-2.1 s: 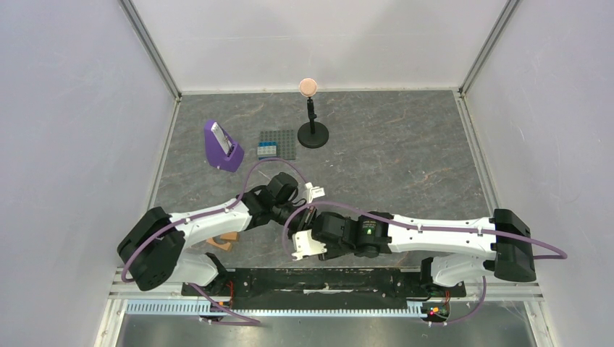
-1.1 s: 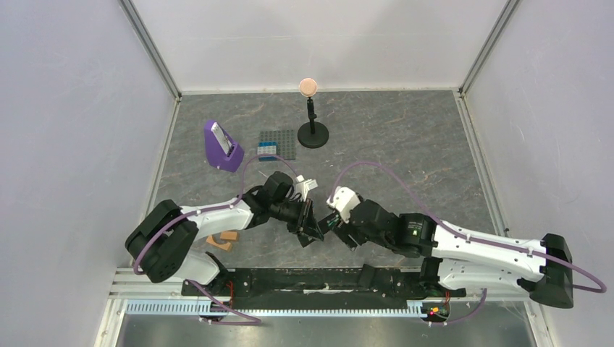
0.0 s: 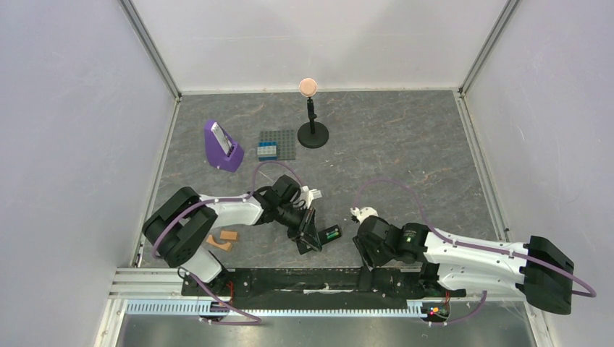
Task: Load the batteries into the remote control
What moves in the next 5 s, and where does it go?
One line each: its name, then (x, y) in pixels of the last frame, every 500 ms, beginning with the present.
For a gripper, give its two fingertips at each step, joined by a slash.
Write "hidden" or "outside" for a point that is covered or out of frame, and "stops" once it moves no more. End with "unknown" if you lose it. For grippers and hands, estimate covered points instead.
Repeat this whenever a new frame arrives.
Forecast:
black battery cover: (366, 278) (366, 278) (366, 278) (359, 268) (354, 254) (345, 241) (332, 228) (327, 224) (326, 216) (324, 199) (324, 188)
robot's left gripper: (319, 249)/(321, 249) (318, 250)/(320, 250) (316, 252)/(318, 252) (313, 251)/(316, 251) (301, 235)/(313, 236) (292, 213)/(306, 216) (315, 226)/(327, 234) (325, 219)/(330, 222) (327, 223)/(327, 223) (318, 205)/(318, 205) (323, 188)/(323, 188)
robot's right gripper: (364, 263)/(376, 255) (364, 263)/(375, 255) (366, 270)/(371, 265) (366, 260)/(366, 260) (362, 250)/(362, 250) (353, 234)/(353, 234) (337, 222)/(337, 222) (334, 222)/(334, 222) (333, 219)/(338, 218) (339, 198)/(350, 200) (325, 184)/(332, 194)

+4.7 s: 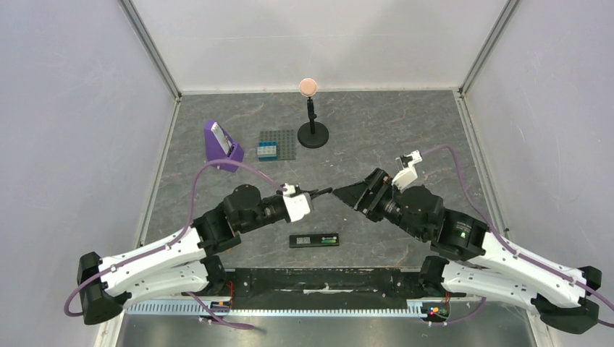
black battery cover: (323, 191) (324, 186) (324, 183) (324, 182) (326, 179) (340, 178) (342, 181) (335, 186) (331, 192) (332, 194) (326, 201)
robot's left gripper: (319, 192)/(319, 192) (323, 182)/(323, 182) (323, 182)/(323, 182) (323, 183)/(323, 183) (317, 178)/(324, 200) (308, 190)/(323, 208) (314, 196)/(326, 199) (319, 186)/(328, 184) (327, 191)/(333, 189) (331, 189)/(331, 189) (323, 200)/(323, 200)
robot's right gripper: (334, 191)/(347, 198) (328, 180)/(332, 189) (333, 178)/(334, 185) (332, 179)/(332, 181) (335, 179)/(335, 179) (352, 171)/(352, 171) (354, 176)/(354, 176) (344, 182)/(344, 182) (341, 187)/(341, 187) (341, 185)/(341, 187) (351, 187)/(367, 187)

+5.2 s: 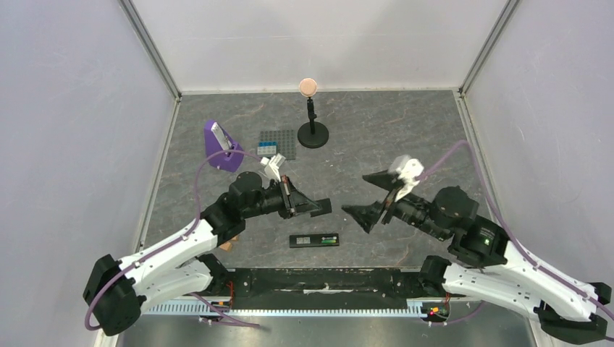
black battery cover: (320, 207) (323, 219) (323, 220) (323, 220) hidden hidden hidden hidden hidden hidden hidden
robot's left gripper: (321, 206)/(321, 206) (326, 219)/(326, 219) (326, 221)/(326, 221) (325, 221)/(325, 220) (298, 215)/(307, 210) (281, 227)/(290, 221) (277, 227)/(285, 220) (276, 229)/(284, 222) (276, 230)/(284, 223) (278, 233)/(286, 226) (279, 238)/(285, 232)
robot's right gripper: (342, 204)/(360, 177) (333, 246)/(329, 212) (329, 236)/(327, 214) (329, 228)/(329, 213) (343, 241)/(342, 228) (343, 246)/(340, 234) (338, 243)/(335, 231) stops

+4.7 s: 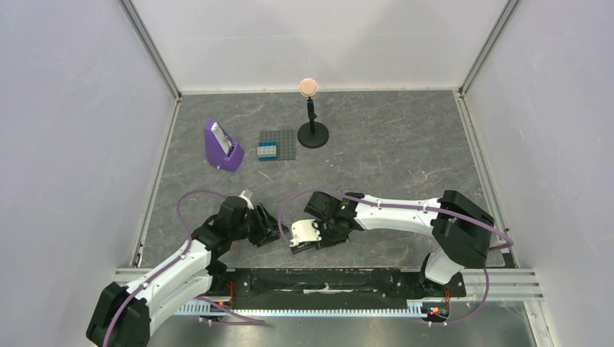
robot's left gripper: (279, 235)/(286, 229) (278, 240)/(285, 234) (283, 242)/(290, 235) (282, 241)/(290, 235) (281, 242)/(289, 236) (280, 241)/(288, 235) (282, 241)/(290, 235) (284, 241)/(289, 237) (285, 242)/(289, 239) (285, 241)/(288, 238) (270, 203)/(282, 199)
robot's right gripper: (336, 240)/(333, 228) (333, 246)/(330, 234) (332, 247)/(331, 236) (328, 248)/(326, 228) (322, 243)/(326, 213) (336, 226)/(348, 220) (332, 240)/(344, 238) (331, 240)/(337, 239) (329, 240)/(334, 240) (328, 240)/(335, 239) (316, 235)/(335, 220)

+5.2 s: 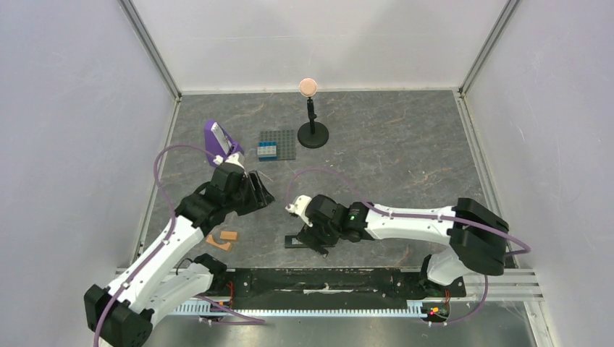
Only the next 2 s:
black remote control: (310, 241) (309, 241) (330, 208) (356, 195) (356, 195)
black battery cover: hidden (322, 243) (340, 217) (364, 205) (364, 205)
robot's left gripper: (259, 203)/(272, 198) (249, 199)/(264, 194) (250, 200)/(265, 195) (247, 202)/(262, 197) (224, 207)/(242, 198)
robot's right gripper: (316, 247)/(329, 223) (317, 247)/(321, 233) (334, 217)/(341, 210) (355, 201)/(375, 197) (371, 178)/(400, 177)

